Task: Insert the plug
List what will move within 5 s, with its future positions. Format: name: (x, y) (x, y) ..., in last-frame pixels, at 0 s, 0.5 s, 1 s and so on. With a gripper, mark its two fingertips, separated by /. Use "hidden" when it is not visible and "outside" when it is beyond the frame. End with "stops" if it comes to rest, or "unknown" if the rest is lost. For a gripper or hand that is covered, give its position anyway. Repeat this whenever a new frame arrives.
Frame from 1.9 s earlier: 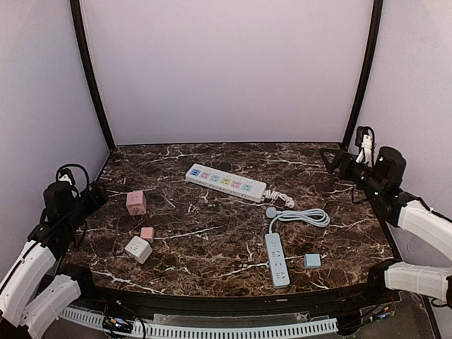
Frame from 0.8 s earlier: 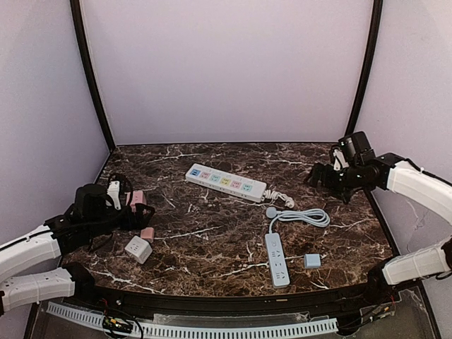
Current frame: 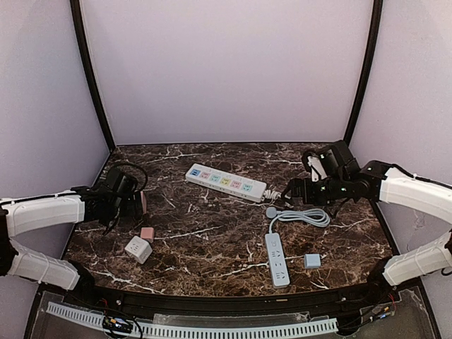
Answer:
pink cube socket: (136, 203) (136, 203) (139, 203) (151, 197) (165, 191) (186, 200) (197, 208) (207, 214) (210, 212) (215, 191) (225, 171)
robot's left gripper: (109, 205)/(137, 202) (122, 202)/(148, 198) (131, 200)/(147, 198) (134, 195)/(149, 195) (154, 186)/(168, 190) (177, 193)/(188, 204) (191, 202)/(200, 218) (200, 204)/(209, 222) (203, 203)/(214, 224) (187, 186)/(208, 212) (155, 183)/(184, 187)
robot's right gripper: (282, 197)/(306, 198) (279, 195)/(303, 197) (277, 195)/(301, 197) (272, 189)/(296, 190) (255, 180)/(276, 179) (230, 189)/(247, 185) (210, 201)/(229, 202) (201, 212)/(219, 214) (207, 213)/(216, 215) (212, 194)/(224, 189) (224, 171)/(233, 158)

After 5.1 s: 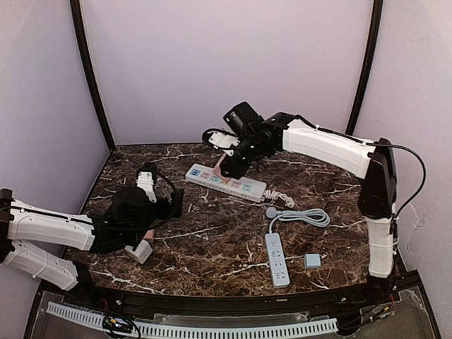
pink cube socket: (226, 168) (242, 177) (251, 174) (249, 179) (248, 181) (247, 180) (244, 190) (240, 203) stops
white power strip with coloured sockets: (226, 182) (226, 182) (226, 182) (226, 182) (226, 182) (225, 182) (220, 193) (215, 209) stops
robot's left gripper: (154, 187)/(182, 190) (150, 191)/(178, 192) (151, 191)/(179, 192) (151, 192)/(179, 193) (151, 193)/(179, 194) (151, 193)/(178, 194) (151, 192)/(178, 194) (149, 193)/(176, 194) (147, 193)/(174, 193) stops
robot's right gripper: (224, 173)/(232, 161) (241, 181)/(247, 169) (249, 179)/(255, 167) (248, 183)/(253, 171) (247, 186)/(251, 174) (247, 186)/(250, 174) (247, 192)/(249, 178) (242, 213)/(242, 199) stops

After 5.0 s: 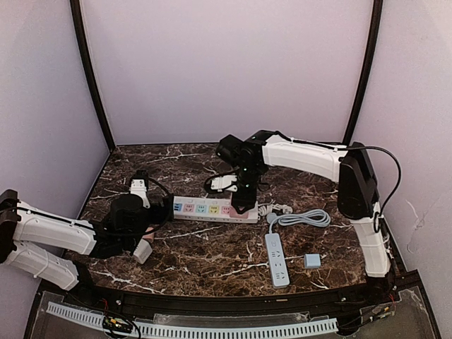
white cube socket: (138, 249) (138, 249) (138, 249) (138, 249) (138, 249) (138, 249) (138, 249) (142, 250) (144, 251) (146, 252) (149, 252)
robot's left gripper: (145, 194)/(172, 195) (145, 193)/(171, 194) (143, 193)/(170, 193) (134, 193)/(161, 191) (130, 211)/(156, 211) (124, 233)/(151, 237) (124, 242)/(152, 246) (129, 245)/(155, 251) (130, 242)/(156, 248) (135, 247)/(157, 253) (140, 249)/(160, 255)
robot's right gripper: (239, 213)/(241, 199) (240, 219)/(245, 195) (241, 202)/(252, 177) (244, 196)/(262, 174) (246, 205)/(265, 184) (251, 207)/(271, 186) (252, 210)/(271, 189) stops

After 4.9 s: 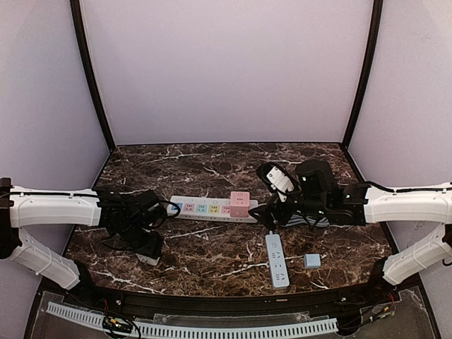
white cube socket: (149, 252) (151, 252) (159, 238) (182, 220) (195, 211) (206, 213) (211, 216) (211, 219) (211, 220) (210, 220) (210, 214)
robot's left gripper: (140, 248)/(160, 254) (142, 251)/(158, 255) (149, 237)/(165, 241) (173, 217)/(189, 221) (190, 207)/(204, 215) (198, 209)/(211, 219) (204, 214)/(217, 227) (202, 214)/(214, 228) stops
robot's right gripper: (250, 212)/(268, 190) (249, 213)/(268, 191) (244, 207)/(264, 187) (237, 196)/(256, 180) (225, 190)/(246, 179) (220, 200)/(244, 194) (215, 211)/(239, 206) (208, 219)/(230, 215) (201, 225)/(221, 220) (201, 226)/(216, 222) (201, 227)/(215, 223)

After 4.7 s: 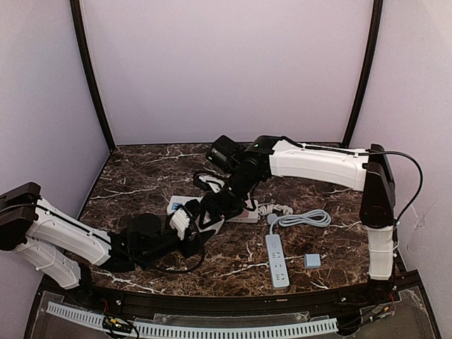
pink cube socket: (240, 204) (240, 204) (240, 204) (240, 204) (240, 204) (240, 204) (240, 204) (240, 204) (241, 204) (245, 209) (252, 219)
white cube socket: (210, 220) (210, 208) (210, 197) (211, 192) (214, 198) (216, 201) (216, 201) (215, 202) (216, 203) (219, 209) (224, 219)
white power strip with coloured sockets: (213, 209) (213, 209) (213, 209) (213, 209) (213, 209) (213, 209) (213, 209) (213, 209) (213, 209) (217, 215) (221, 226)
light blue power strip: (278, 261) (278, 261) (278, 261) (278, 261) (278, 261) (278, 261) (278, 261) (278, 261) (278, 261) (279, 266) (281, 275)
robot's left gripper: (201, 216)/(213, 230) (200, 216)/(213, 230) (187, 201)/(211, 220) (146, 193)/(172, 196) (139, 197)/(166, 197) stops
robot's right gripper: (202, 227)/(215, 223) (201, 227)/(214, 223) (205, 212)/(217, 203) (210, 206)/(212, 190) (214, 208)/(214, 192) (216, 209)/(216, 194) (216, 211)/(217, 196) (214, 214)/(215, 199) (217, 213)/(218, 198) (219, 216)/(219, 201) (226, 229)/(227, 215)

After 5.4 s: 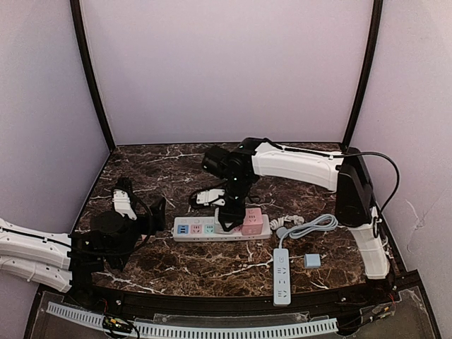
white cube socket: (225, 220) (225, 220) (225, 220) (224, 221) (222, 221) (222, 221) (221, 218) (220, 214) stops
white power strip with coloured sockets: (222, 228) (222, 228) (222, 228) (221, 228) (220, 227) (220, 227) (220, 224) (220, 220) stops
robot's left gripper: (137, 198)/(164, 199) (137, 198)/(164, 199) (137, 199)/(164, 199) (137, 199)/(164, 199) (137, 199)/(164, 199) (137, 199)/(164, 199) (136, 199)/(163, 199) (134, 200)/(162, 201) (127, 216)/(153, 215) (133, 234)/(158, 234) (141, 238)/(161, 237)
robot's right gripper: (226, 231)/(227, 217) (227, 229)/(227, 216) (227, 230)/(227, 217) (226, 231)/(227, 219) (224, 234)/(227, 221) (224, 232)/(226, 219) (216, 215)/(222, 195) (215, 201)/(228, 174) (239, 185)/(264, 166) (251, 185)/(276, 172) (252, 191)/(277, 177)

